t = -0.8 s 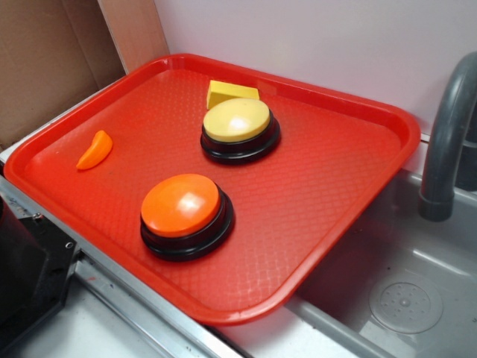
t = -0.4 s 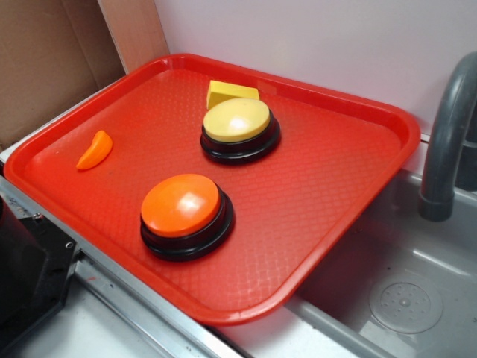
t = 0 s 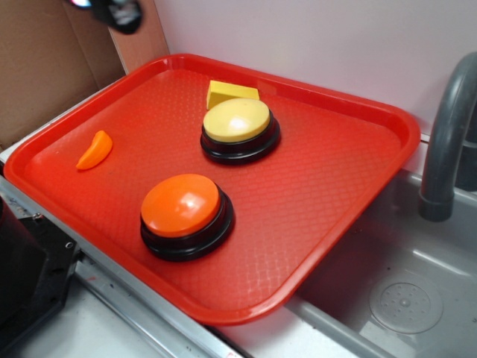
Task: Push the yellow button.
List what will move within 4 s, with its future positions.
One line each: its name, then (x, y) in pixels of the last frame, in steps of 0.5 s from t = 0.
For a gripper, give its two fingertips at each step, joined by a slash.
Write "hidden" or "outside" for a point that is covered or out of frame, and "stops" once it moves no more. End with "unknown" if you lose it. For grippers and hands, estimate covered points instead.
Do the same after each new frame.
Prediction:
robot's right gripper: (104, 18)/(139, 37) (188, 66)/(230, 86) (208, 107)/(251, 125) (213, 108)/(253, 124) (182, 56)/(224, 71) (168, 33)/(209, 47) (159, 25)/(200, 40) (148, 17)/(189, 33) (133, 14)/(174, 30)

